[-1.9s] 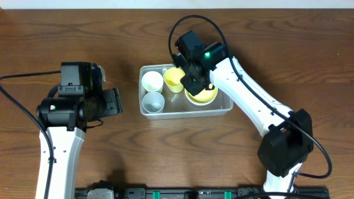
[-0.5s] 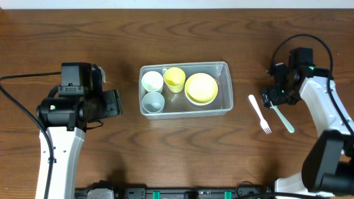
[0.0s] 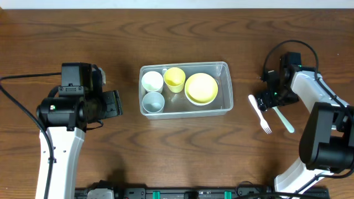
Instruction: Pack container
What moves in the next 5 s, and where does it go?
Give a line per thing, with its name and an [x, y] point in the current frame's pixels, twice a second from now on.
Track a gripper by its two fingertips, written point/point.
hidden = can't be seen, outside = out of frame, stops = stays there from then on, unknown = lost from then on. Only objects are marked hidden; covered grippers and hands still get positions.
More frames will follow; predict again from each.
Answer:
mint green plastic spoon: [279, 115] [279, 115] [279, 115] [279, 115] [279, 115] [279, 115] [278, 114] [278, 110] [277, 104] [277, 100] hidden
robot's right gripper: [259, 107]/[281, 101] [260, 108]/[282, 102] [261, 107]/[282, 102] [260, 105]/[281, 100] [260, 105]/[280, 101] [264, 104]/[277, 102] [266, 104]/[275, 102] [267, 103]/[275, 102] [267, 102]/[274, 101] [238, 73]/[245, 69] [184, 95]/[187, 87]

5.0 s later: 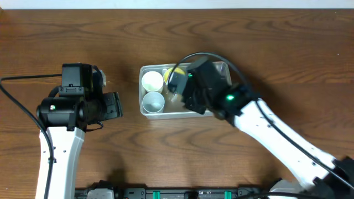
robot's right gripper: [184, 95]/[187, 87] [184, 108]/[188, 96] [182, 111]/[190, 93] [232, 71]/[257, 60] [268, 104]/[291, 98] [262, 121]/[284, 111] [257, 123]/[277, 114] [251, 126]/[269, 117] [249, 127]/[263, 119] [252, 125]/[260, 122] [254, 123]/[255, 123]

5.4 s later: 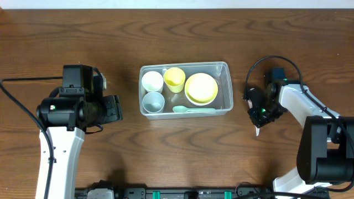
white plastic fork: [254, 116] [254, 115] [255, 88] [256, 59] hidden hidden [186, 114] stops
robot's left gripper: [100, 113]/[120, 110] [100, 113]/[120, 110] [100, 113]/[120, 110] [100, 113]/[120, 109] [100, 113]/[120, 109] [100, 112]/[120, 108] [100, 110]/[120, 106] [104, 87]/[134, 87] [104, 88]/[135, 89] [92, 121]/[125, 122] [93, 134]/[125, 133]
robot's right gripper: [255, 123]/[255, 122] [255, 122]/[255, 122] [258, 102]/[258, 102] [218, 81]/[219, 81] [194, 103]/[194, 103] [195, 107]/[195, 100] [191, 91]/[193, 85] [254, 61]/[282, 60] [265, 72]/[296, 77] [260, 100]/[293, 105] [259, 120]/[291, 126]

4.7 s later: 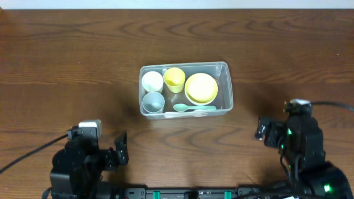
robot's left gripper: [92, 132]/[125, 132] [94, 136]/[125, 134] [94, 136]/[125, 134] [94, 136]/[125, 134] [94, 136]/[125, 134] [94, 136]/[125, 134] [94, 136]/[125, 134] [94, 136]/[125, 134] [94, 136]/[125, 134] [88, 135]/[117, 130] [85, 112]/[114, 107]
robot's right gripper: [260, 115]/[292, 120] [259, 120]/[290, 126] [264, 128]/[296, 134] [269, 122]/[302, 124] [265, 105]/[299, 105] [252, 112]/[283, 109] stops

